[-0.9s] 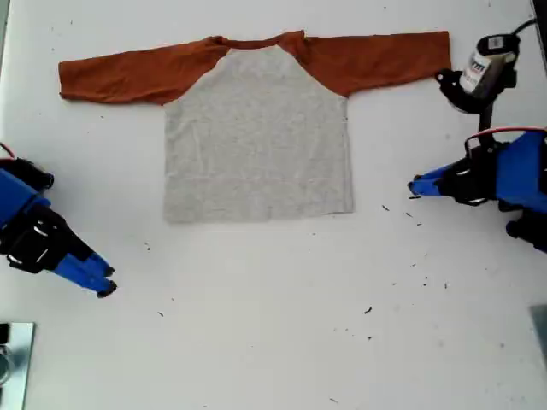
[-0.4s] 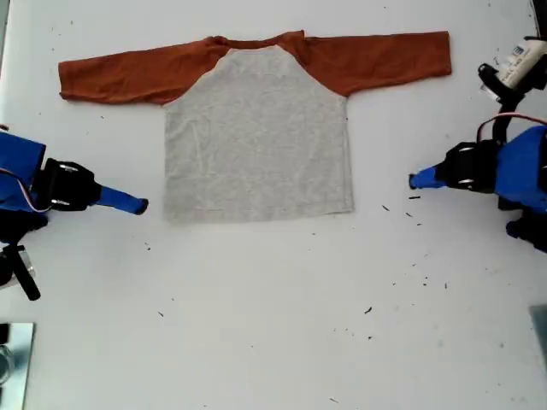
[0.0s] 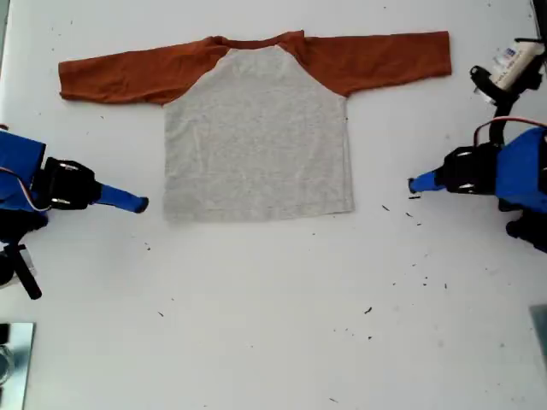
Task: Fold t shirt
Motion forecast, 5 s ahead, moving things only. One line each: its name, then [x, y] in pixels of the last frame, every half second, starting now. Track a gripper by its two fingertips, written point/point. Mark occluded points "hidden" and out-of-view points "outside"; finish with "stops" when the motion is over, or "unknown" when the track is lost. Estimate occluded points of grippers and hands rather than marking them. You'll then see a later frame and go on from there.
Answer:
grey shirt with rust sleeves: [257, 117] [257, 117] [257, 117] [262, 115] [267, 114] [271, 113] [253, 122] stops
robot's left gripper: [141, 211]/[142, 211] [142, 209]/[142, 209] [142, 209]/[142, 209] [142, 209]/[142, 209] [142, 210]/[142, 210] [142, 210]/[142, 210] [142, 210]/[142, 210] [142, 210]/[142, 210] [137, 193]/[137, 193] [75, 69]/[91, 51] [71, 80]/[96, 51]
robot's right gripper: [422, 186]/[419, 186] [468, 54]/[463, 53] [479, 8]/[438, 10] [464, 33]/[423, 35] [455, 48]/[446, 49] [440, 30]/[435, 31] [304, 112]/[282, 130] [413, 130]/[408, 130] [424, 174]/[420, 174] stops

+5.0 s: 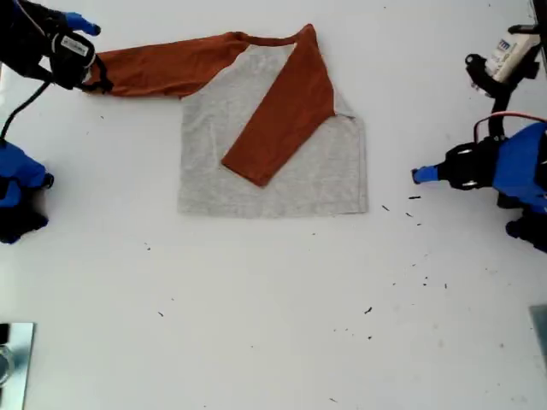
grey shirt with rust sleeves: [253, 122] [253, 124] [252, 125] [262, 131] [270, 135] [270, 135] [270, 135] [270, 135] [272, 137] [279, 176] [265, 227]
robot's left gripper: [71, 80]/[96, 51] [87, 105]/[100, 91] [100, 77]/[101, 76] [247, 122]/[263, 117] [177, 85]/[183, 81] [139, 168]/[140, 168] [167, 180]/[196, 175] [177, 199]/[205, 197] [189, 206]/[191, 206] [192, 253]/[194, 254] [175, 284]/[176, 284]
robot's right gripper: [423, 176]/[420, 177] [423, 178]/[420, 178] [423, 179]/[420, 180] [423, 179]/[420, 179] [423, 179]/[420, 179] [424, 182]/[421, 182] [386, 168]/[347, 178] [371, 181]/[338, 190] [361, 187]/[356, 188] [368, 232]/[364, 234] [344, 243]/[341, 246]

